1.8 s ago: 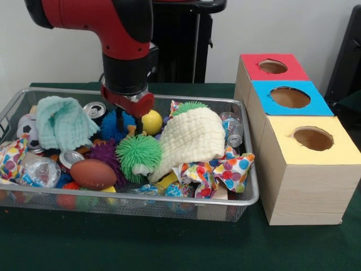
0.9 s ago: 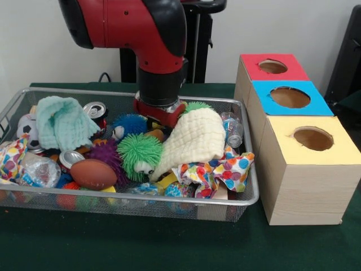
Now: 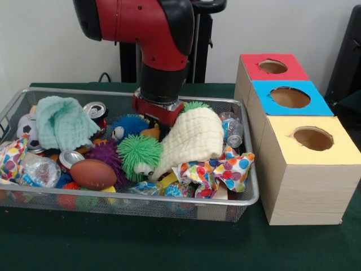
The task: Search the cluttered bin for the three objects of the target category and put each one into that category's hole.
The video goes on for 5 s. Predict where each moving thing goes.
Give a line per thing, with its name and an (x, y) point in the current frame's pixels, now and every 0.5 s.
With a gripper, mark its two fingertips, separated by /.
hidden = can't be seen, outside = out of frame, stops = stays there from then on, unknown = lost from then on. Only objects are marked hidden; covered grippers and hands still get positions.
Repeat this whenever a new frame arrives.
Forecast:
small brown teddy bear: (150, 137) (139, 114) (120, 86) (112, 82) (118, 76) (156, 64) (205, 63) (234, 61) (239, 55) (250, 52) (255, 52)
gripper: (153, 146)/(151, 145) (139, 116)/(137, 115) (123, 93)/(121, 92) (116, 89)/(114, 88) (118, 83)/(116, 82) (165, 70)/(164, 69) (216, 68)/(214, 68) (236, 66)/(234, 66) (241, 59)/(239, 58) (255, 57)/(254, 57) (257, 57)/(256, 57)

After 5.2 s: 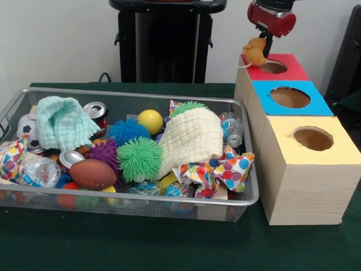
small brown teddy bear: (255, 52) (256, 54) (256, 54) (256, 54) (256, 55) (259, 56) (269, 60) (274, 62) (275, 62) (273, 61) (270, 58)
gripper: (257, 58)/(257, 57) (258, 60)/(257, 60) (258, 60)/(258, 60) (258, 60)/(257, 60) (258, 61)/(258, 61) (260, 62)/(260, 61) (269, 67)/(268, 67) (278, 70)/(277, 70) (277, 70)/(277, 70) (277, 71)/(275, 68) (278, 73)/(267, 62)

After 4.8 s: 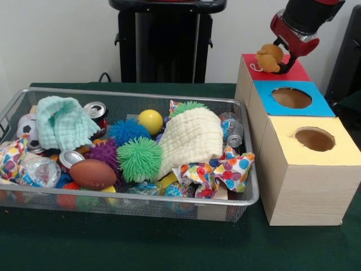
small brown teddy bear: (270, 58) (270, 58) (267, 59) (274, 65) stops
gripper: (278, 73)/(267, 62) (279, 72)/(268, 60) (278, 64)/(267, 53) (298, 53)/(285, 43) (307, 50)/(293, 41) (305, 55)/(294, 48) (286, 54)/(286, 54) (275, 58)/(275, 58) (261, 65)/(261, 65) (250, 57)/(250, 57) (258, 38)/(258, 38)

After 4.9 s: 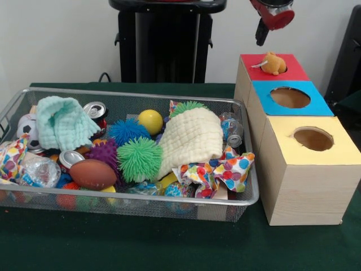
gripper: (256, 40)/(256, 40) (259, 41)/(259, 41) (273, 60)/(273, 60) (294, 65)/(294, 65) (289, 67)/(289, 67) (292, 64)/(292, 64) (295, 54)/(295, 54) (289, 48)/(289, 48) (284, 54)/(284, 54) (282, 65)/(282, 65) (275, 77)/(275, 77)

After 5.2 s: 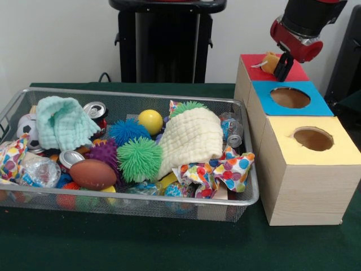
gripper: (275, 77)/(275, 77) (273, 75)/(273, 75) (269, 69)/(269, 69) (267, 71)/(267, 71) (267, 72)/(267, 72) (265, 66)/(265, 66) (277, 51)/(277, 51) (271, 42)/(271, 42) (257, 61)/(257, 61) (240, 70)/(240, 70) (236, 64)/(236, 64)

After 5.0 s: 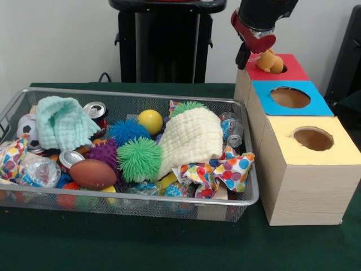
gripper: (237, 64)/(237, 64) (246, 58)/(246, 58) (262, 55)/(262, 55) (269, 54)/(269, 54) (257, 60)/(257, 60) (257, 69)/(257, 69) (265, 63)/(265, 63) (263, 40)/(263, 40) (266, 41)/(266, 41) (273, 52)/(273, 52) (292, 66)/(292, 66)

